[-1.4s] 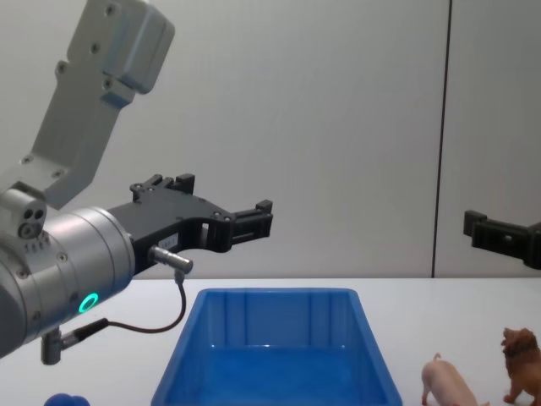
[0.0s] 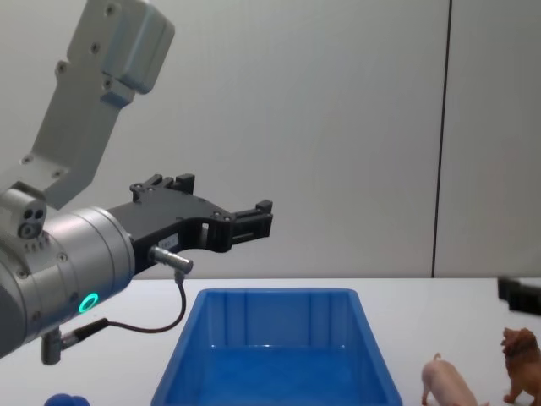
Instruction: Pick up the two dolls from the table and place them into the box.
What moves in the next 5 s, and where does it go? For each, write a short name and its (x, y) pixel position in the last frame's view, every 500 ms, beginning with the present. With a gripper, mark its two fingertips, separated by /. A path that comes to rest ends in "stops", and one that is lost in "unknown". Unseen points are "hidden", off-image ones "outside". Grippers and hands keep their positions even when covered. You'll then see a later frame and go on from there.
brown toy lion: (526, 369) (526, 369) (526, 369) (522, 357) (498, 296) (422, 244) (344, 276) (282, 351) (270, 365) stops
right gripper: (504, 288)/(539, 267) (509, 332)/(539, 311) (514, 376)/(539, 355) (517, 374)/(539, 357) (490, 304)/(516, 292) (412, 249)/(438, 238) (348, 248)/(384, 235) (306, 266)/(360, 250) (340, 291)/(399, 273) (392, 316)/(454, 298) (434, 381)/(499, 360)

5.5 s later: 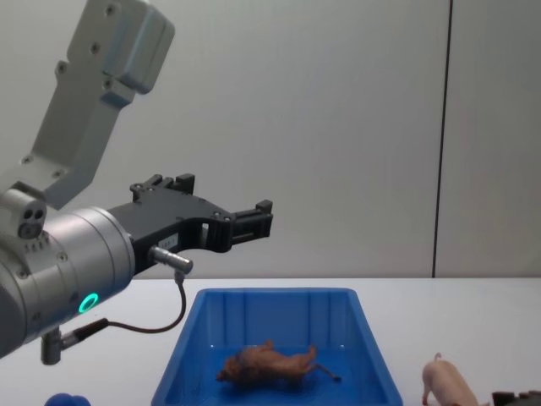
brown toy lion: (270, 365) (270, 365) (270, 365) (270, 365) (263, 362) (252, 356) stops
pink toy pig: (450, 387) (448, 376) (439, 324) (380, 261) (345, 288) (327, 375) (323, 392) stops
left gripper: (187, 180)/(265, 207) (187, 180)/(265, 207) (187, 180)/(265, 207) (187, 180)/(265, 207) (187, 180)/(265, 207) (187, 180)/(265, 207) (186, 181)/(265, 208) (174, 189)/(253, 216) (120, 228)/(202, 257) (64, 285)/(149, 313) (25, 347)/(112, 368)
right gripper: (438, 404)/(499, 401) (442, 392)/(476, 381) (440, 336)/(474, 327) (383, 272)/(415, 262) (342, 255)/(383, 241) (313, 270)/(370, 249) (353, 276)/(414, 252) (402, 279)/(463, 253) (414, 280)/(475, 253) (422, 280)/(483, 254) (423, 280)/(484, 254)

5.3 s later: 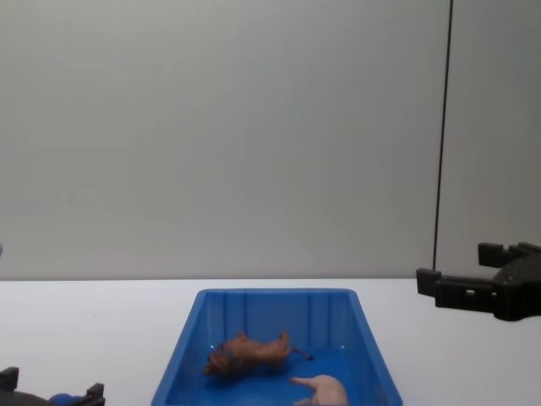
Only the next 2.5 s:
blue toy figure: (67, 403) (67, 403) (77, 401) (100, 341) (151, 349) (209, 377)
left gripper: (10, 375)/(97, 391) (40, 391)/(109, 401) (54, 395)/(115, 399) (78, 331)/(133, 335) (144, 272)/(205, 282) (220, 218)/(290, 236)

